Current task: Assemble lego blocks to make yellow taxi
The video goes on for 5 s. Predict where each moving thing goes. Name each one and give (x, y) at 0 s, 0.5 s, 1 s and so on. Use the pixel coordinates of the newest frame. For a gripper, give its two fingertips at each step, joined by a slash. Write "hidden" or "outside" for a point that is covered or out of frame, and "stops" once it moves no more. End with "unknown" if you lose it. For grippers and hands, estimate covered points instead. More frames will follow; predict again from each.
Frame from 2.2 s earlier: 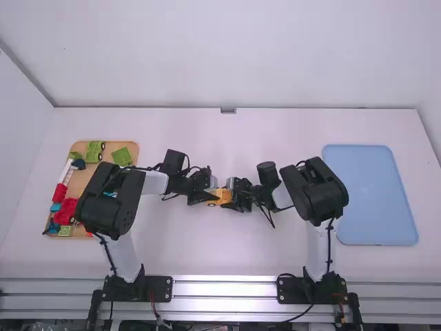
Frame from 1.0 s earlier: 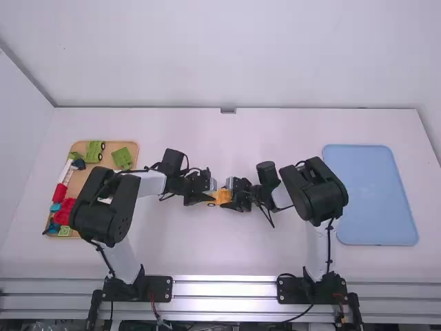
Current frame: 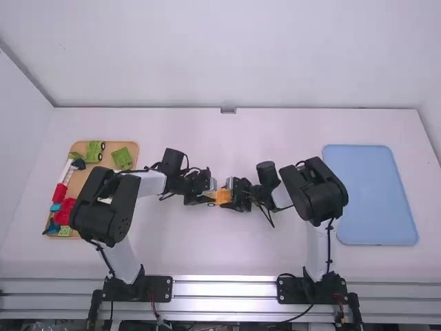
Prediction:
robot's left gripper: (214, 187)/(214, 200) (212, 185)/(212, 186) (215, 194)/(215, 194) (215, 192)/(215, 192) (204, 155)/(208, 179) (169, 134)/(187, 150) (127, 136)/(156, 135) (74, 161)/(103, 143) (46, 187)/(69, 160) (62, 166)/(85, 148) (100, 165)/(112, 159)
robot's right gripper: (221, 204)/(222, 189) (221, 204)/(222, 189) (221, 204)/(222, 189) (221, 202)/(223, 188) (221, 205)/(222, 186) (230, 195)/(235, 169) (216, 153)/(223, 126) (182, 156)/(184, 127) (171, 161)/(170, 131) (172, 159)/(173, 129) (174, 155)/(176, 127)

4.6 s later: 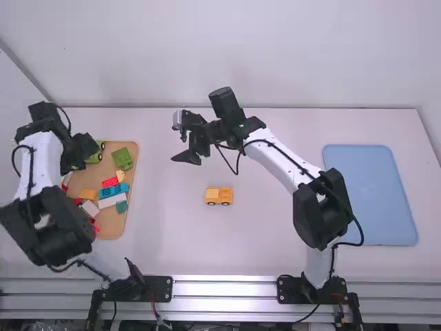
teal lego brick: (122, 207) (122, 207) (122, 207) (122, 207) (122, 207) (119, 213) stops
robot's left gripper: (73, 167)/(96, 152) (103, 168)/(113, 163) (109, 171)/(117, 167) (114, 171)/(122, 167) (116, 170)/(123, 166) (118, 179)/(127, 175) (121, 180)/(126, 178) (120, 182)/(128, 178) (121, 180)/(125, 178) (118, 152)/(123, 151) (162, 145)/(167, 146)
robot's right gripper: (173, 158)/(174, 129) (174, 155)/(177, 127) (177, 153)/(181, 125) (177, 153)/(180, 125) (177, 153)/(181, 125) (177, 153)/(181, 125) (177, 153)/(182, 125) (178, 152)/(183, 125) (178, 152)/(183, 125) (189, 141)/(197, 117) (198, 129)/(205, 110)

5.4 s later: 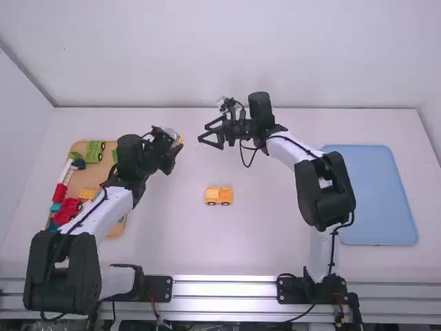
small yellow lego brick: (178, 141) (186, 138) (194, 136) (194, 134) (194, 133) (205, 135) (242, 162) (253, 188) (254, 196) stops
robot's left gripper: (177, 142)/(182, 145) (193, 143)/(197, 146) (194, 139)/(198, 142) (194, 137)/(198, 139) (193, 135)/(198, 137) (185, 133)/(208, 144) (178, 134)/(195, 145) (174, 137)/(190, 146) (173, 136)/(189, 146) (170, 141)/(188, 151) (197, 164)/(202, 190)
robot's right gripper: (199, 139)/(205, 127) (195, 141)/(202, 131) (189, 140)/(196, 131) (188, 138)/(194, 130) (189, 134)/(193, 129) (196, 131)/(200, 128) (244, 156)/(249, 151) (246, 194)/(247, 187) (249, 207)/(247, 185) (248, 165)/(254, 139) (248, 190)/(253, 165)

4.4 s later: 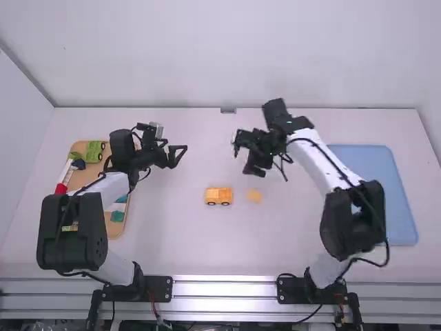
small yellow lego brick: (254, 196) (254, 196) (254, 196) (254, 196) (254, 195) (254, 195) (254, 194) (249, 192) (240, 192) (232, 192) (227, 192)
robot's left gripper: (167, 140)/(186, 147) (190, 160)/(197, 184) (211, 167)/(212, 196) (213, 169)/(213, 197) (213, 169)/(213, 197) (212, 168)/(213, 196) (211, 168)/(213, 196) (212, 174)/(213, 200) (216, 184)/(217, 209) (219, 190)/(219, 204) (219, 190)/(219, 204)
robot's right gripper: (243, 174)/(248, 148) (249, 186)/(254, 161) (248, 204)/(256, 179) (251, 206)/(259, 186) (247, 202)/(251, 189) (249, 200)/(253, 189) (250, 199)/(252, 192) (245, 195)/(247, 188) (230, 194)/(231, 186) (227, 197)/(227, 189) (224, 198)/(224, 190)

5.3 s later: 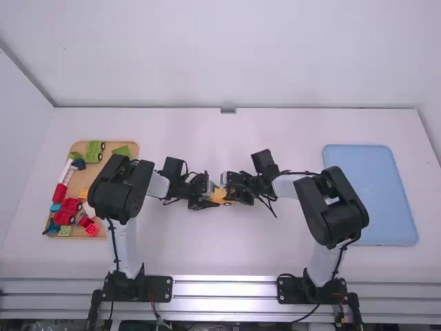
robot's left gripper: (219, 190)/(219, 204) (219, 190)/(219, 204) (219, 190)/(219, 204) (219, 190)/(219, 205) (219, 191)/(219, 205) (219, 190)/(219, 205) (219, 182)/(220, 206) (204, 169)/(209, 194) (128, 146)/(160, 150) (57, 188)/(86, 163) (39, 202)/(61, 172)
robot's right gripper: (224, 197)/(224, 190) (224, 199)/(224, 188) (224, 200)/(224, 184) (226, 193)/(226, 193) (225, 194)/(225, 194) (225, 192)/(225, 187) (231, 185)/(234, 159) (222, 176)/(227, 151) (191, 159)/(194, 132) (166, 163)/(165, 134) (160, 160)/(163, 131)

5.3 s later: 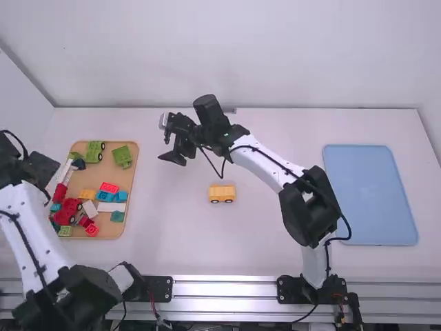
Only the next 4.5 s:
sloped yellow lego brick: (87, 194) (87, 194) (87, 194) (87, 194) (87, 194) (87, 194) (88, 194) (88, 193) (88, 192) (118, 166)
robot's left gripper: (22, 201)/(44, 169) (33, 191)/(53, 163) (62, 180)/(82, 157) (74, 194)/(86, 173) (83, 199)/(93, 180) (85, 202)/(94, 184) (84, 202)/(92, 187) (84, 201)/(91, 188) (83, 197)/(88, 190) (108, 161)/(114, 157)
robot's right gripper: (160, 156)/(165, 128) (167, 150)/(173, 122) (168, 151)/(174, 123) (171, 148)/(178, 121) (171, 148)/(178, 121) (171, 147)/(178, 120) (171, 147)/(178, 120) (171, 147)/(178, 120) (172, 146)/(180, 119) (188, 137)/(198, 112)

